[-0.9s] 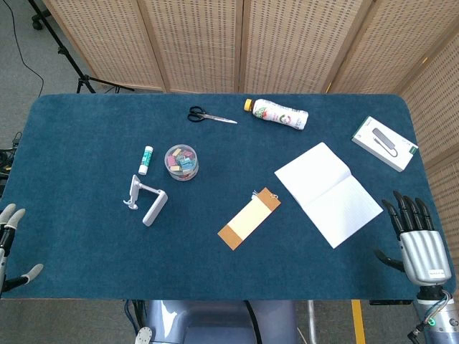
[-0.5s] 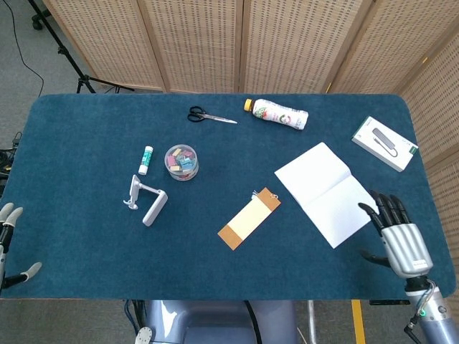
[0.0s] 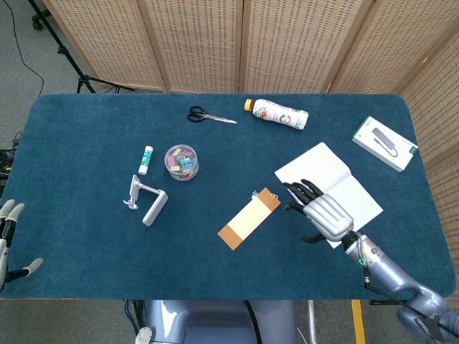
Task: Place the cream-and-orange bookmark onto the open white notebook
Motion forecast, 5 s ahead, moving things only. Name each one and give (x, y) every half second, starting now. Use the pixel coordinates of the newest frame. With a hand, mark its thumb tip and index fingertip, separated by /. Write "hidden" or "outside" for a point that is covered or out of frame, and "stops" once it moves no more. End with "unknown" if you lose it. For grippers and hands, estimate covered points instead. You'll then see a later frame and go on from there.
cream-and-orange bookmark: (249, 219) (249, 219) (249, 219) (249, 219) (249, 219) (249, 219) (259, 200) (317, 165) (351, 166) (349, 183) (345, 188)
left robot hand: (42, 259)/(23, 205) (44, 257)/(27, 203) (45, 259)/(28, 204) (45, 260)/(30, 205) (47, 260)/(32, 205) (47, 260)/(32, 205) (47, 261)/(32, 205) (50, 261)/(37, 206) (54, 261)/(42, 206) (56, 261)/(46, 206) (57, 261)/(46, 206)
right robot hand: (302, 239)/(285, 209) (273, 227)/(255, 200) (263, 224)/(248, 204) (256, 223)/(242, 206) (253, 223)/(239, 206) (251, 221)/(238, 207) (261, 202)/(247, 187) (316, 166)/(305, 150) (349, 166)/(338, 150) (346, 183)/(335, 168) (342, 188)/(331, 173)

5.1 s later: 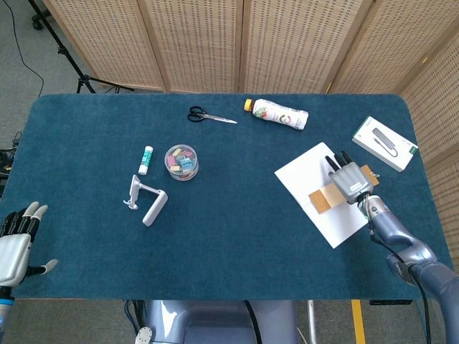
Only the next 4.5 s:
cream-and-orange bookmark: (344, 189) (336, 196) (341, 195) (342, 197) (340, 199) (338, 200) stops
right robot hand: (341, 189)/(330, 174) (334, 196)/(321, 181) (338, 196)/(325, 182) (339, 198)/(326, 184) (338, 200)/(325, 186) (337, 201)/(323, 185) (339, 204)/(323, 182) (347, 209)/(332, 179) (361, 216)/(355, 187) (372, 234)/(372, 199)

